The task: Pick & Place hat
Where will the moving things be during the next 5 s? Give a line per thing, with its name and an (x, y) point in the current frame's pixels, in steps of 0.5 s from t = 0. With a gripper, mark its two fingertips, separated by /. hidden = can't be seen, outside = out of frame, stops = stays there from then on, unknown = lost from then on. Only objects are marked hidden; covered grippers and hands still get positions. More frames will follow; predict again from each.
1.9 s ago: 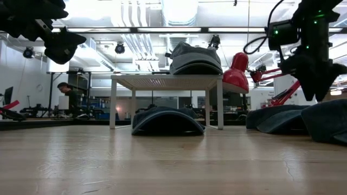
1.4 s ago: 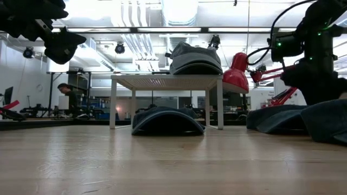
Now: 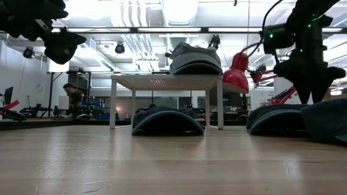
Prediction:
dark teal baseball cap: (290, 120) (290, 120) (292, 119) (298, 116) (307, 95) (300, 62) (249, 35) (192, 28) (155, 30) (150, 33) (151, 34)
robot's left gripper: (84, 40)/(68, 17) (84, 40)/(68, 17) (84, 40)/(68, 17) (83, 40)/(68, 16) (83, 41)/(69, 15) (83, 41)/(69, 15) (91, 15)/outside outside outside outside outside
robot's right gripper: (305, 103)/(316, 104) (309, 119)/(320, 119) (322, 129)/(328, 129) (327, 116)/(327, 116) (313, 72)/(313, 72) (307, 20)/(307, 20) outside outside outside outside outside

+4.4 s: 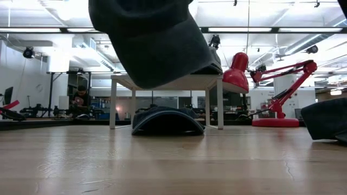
dark teal baseball cap: (150, 33) (150, 34) (156, 34) (162, 34) (162, 34) (162, 34) (163, 32) (160, 32) (153, 33) (130, 33) (139, 23)

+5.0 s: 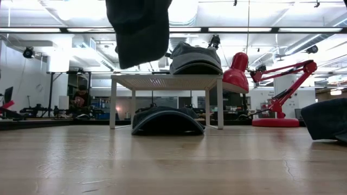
dark teal baseball cap: (139, 23) (147, 36) (148, 44) (149, 51) (147, 56) (147, 58) (147, 61) (147, 62) (147, 62) (146, 65) (145, 68)
robot's left gripper: outside (140, 2)/(140, 2) (144, 18)/(144, 18) (144, 34)/(144, 34) (143, 43)/(143, 43) (139, 44)/(139, 44) (142, 50)/(142, 50) (142, 52)/(143, 52) (141, 52)/(145, 51) (138, 51)/(146, 51) (132, 51)/(139, 51)

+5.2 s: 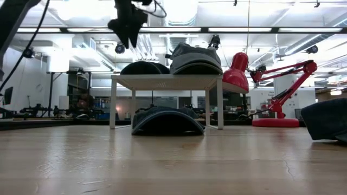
dark blue baseball cap: (168, 121) (168, 121) (168, 121) (168, 121) (168, 121) (167, 122) (157, 124) (138, 123) (134, 123) stops
robot's left gripper: (124, 45)/(131, 44) (133, 14)/(137, 8) (142, 30)/(144, 28) (139, 63)/(145, 64) (161, 76)/(169, 78) (156, 101)/(164, 106) (136, 112)/(143, 112) (138, 68)/(145, 62) (138, 77)/(144, 76) (131, 87)/(146, 82) (125, 103)/(142, 99)

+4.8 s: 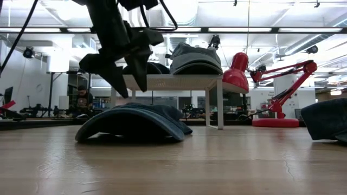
dark blue baseball cap: (134, 123) (134, 123) (132, 125) (132, 123) (133, 106) (132, 39) (134, 1) (138, 12) (144, 31) (148, 40) (147, 44)
robot's left gripper: (126, 94)/(143, 88) (124, 113)/(143, 110) (123, 130)/(136, 130) (135, 128)/(135, 128) (148, 99)/(148, 99) (146, 29)/(146, 29) outside outside (145, 21)/(145, 21) (140, 32)/(140, 32) (140, 34)/(140, 34)

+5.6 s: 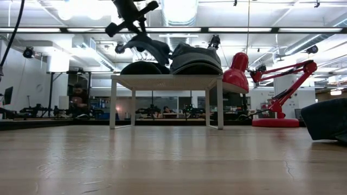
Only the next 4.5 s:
dark blue baseball cap: (145, 48) (148, 58) stops
robot's left gripper: (144, 37)/(144, 37) (146, 49)/(146, 49) (144, 50)/(148, 48) (141, 45)/(149, 39) (139, 28)/(146, 22) (139, 27)/(146, 21) (129, 23)/(134, 16) (114, 28)/(118, 20) (109, 32)/(111, 25) (106, 33)/(107, 26)
robot's right gripper: outside outside outside outside outside outside outside outside outside/(330, 44) outside

